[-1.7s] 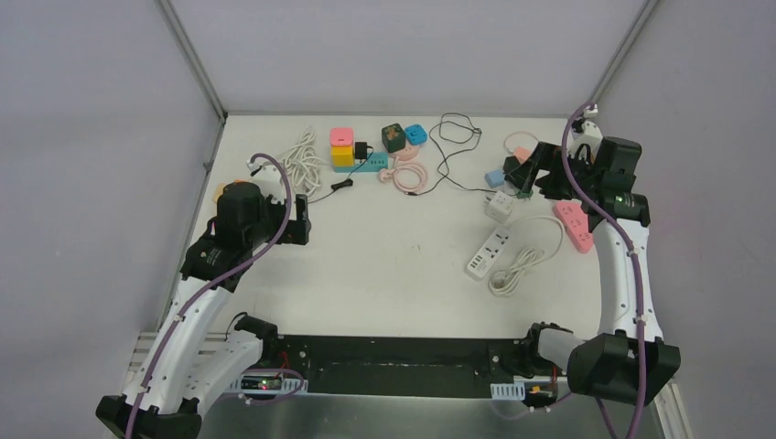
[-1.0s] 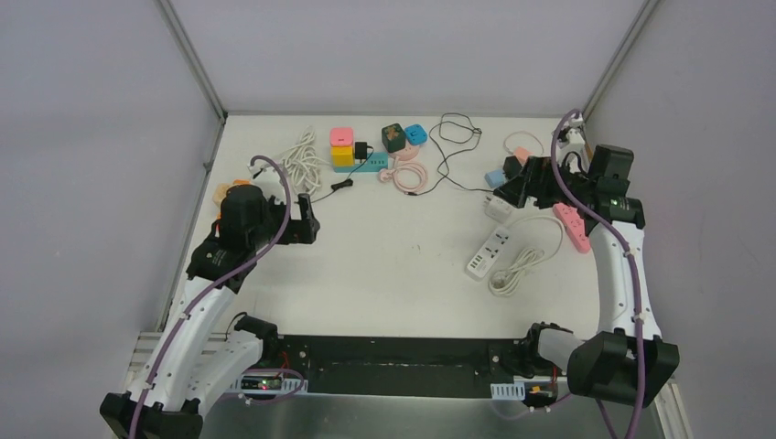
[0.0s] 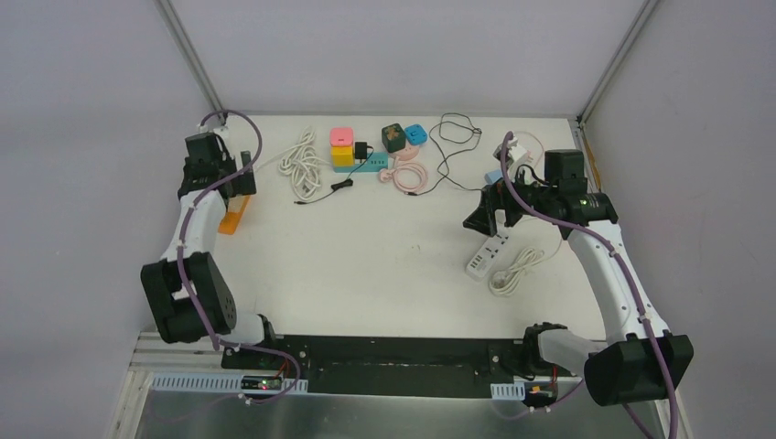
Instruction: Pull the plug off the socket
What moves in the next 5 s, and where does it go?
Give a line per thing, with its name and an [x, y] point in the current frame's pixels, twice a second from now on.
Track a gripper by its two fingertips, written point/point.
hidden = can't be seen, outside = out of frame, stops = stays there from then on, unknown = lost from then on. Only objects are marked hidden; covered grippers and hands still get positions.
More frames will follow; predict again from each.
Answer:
orange power strip: [238, 206] [236, 205] [237, 203] [258, 212] [302, 239] [341, 263] [367, 272] [378, 272] stops
bundled white cord: [301, 164] [301, 164] [301, 164] [299, 159] [283, 174] [300, 199] [318, 211] stops
robot's left gripper: [214, 183]/[247, 180] [218, 190]/[246, 188] [226, 197]/[247, 196] [254, 199]/[273, 201] [295, 233]/[314, 232] [334, 265]/[353, 269] [372, 268]/[391, 275] [372, 274]/[398, 284] [377, 266]/[405, 279] [377, 262]/[404, 277] [370, 253]/[400, 271]

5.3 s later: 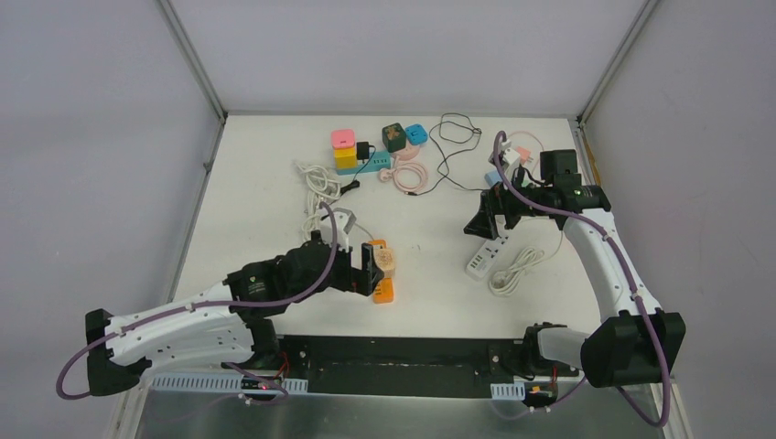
orange power strip: [381, 272] [382, 272] [383, 272] [384, 272] [384, 272] [384, 272] [383, 271] [386, 270] [403, 274] [424, 279] [429, 280]
beige cube plug: [382, 260] [383, 260] [385, 260] [385, 260] [386, 260] [386, 260] hidden hidden [409, 266] [428, 269] [433, 270]
bundled white cord: [315, 215] [315, 215] [315, 215] [315, 215] [315, 215] [315, 215] [316, 215] [323, 216] [356, 226] [389, 224] [398, 223]
robot's left gripper: [356, 260]/[386, 272] [353, 273]/[382, 285] [365, 283]/[396, 289] [370, 284]/[401, 288] [370, 285]/[400, 289] [371, 284]/[401, 289] [375, 286]/[399, 288] [380, 285]/[396, 288] [394, 290]/[407, 301] [415, 292]/[424, 305] [417, 291]/[427, 304]

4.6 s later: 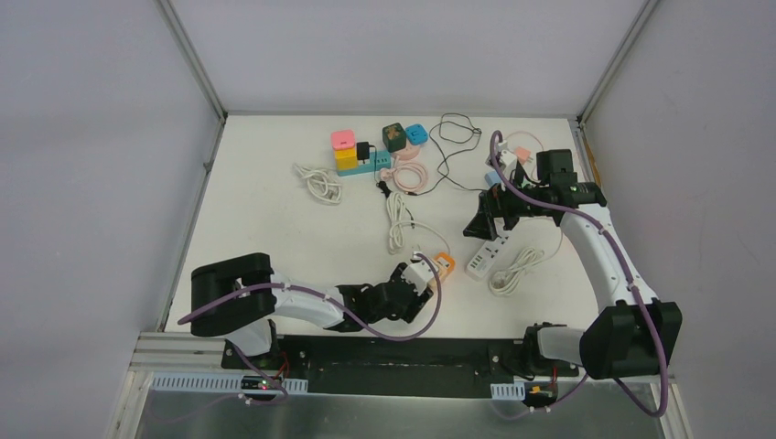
robot's left gripper: [416, 291]/[425, 305] [417, 290]/[427, 305] [406, 289]/[423, 314] [393, 294]/[408, 321] [399, 280]/[416, 310] [393, 267]/[413, 297] [399, 278]/[414, 310] [404, 287]/[417, 317] [418, 284]/[433, 312] [418, 285]/[429, 299] [418, 284]/[429, 298]
robot's right gripper: [464, 231]/[481, 215] [464, 232]/[481, 215] [465, 232]/[481, 215] [464, 255]/[472, 229] [458, 287]/[456, 254] [456, 288]/[453, 254] [455, 284]/[447, 249] [451, 291]/[433, 258] [441, 285]/[433, 251] [432, 276]/[441, 246] [426, 277]/[442, 252]

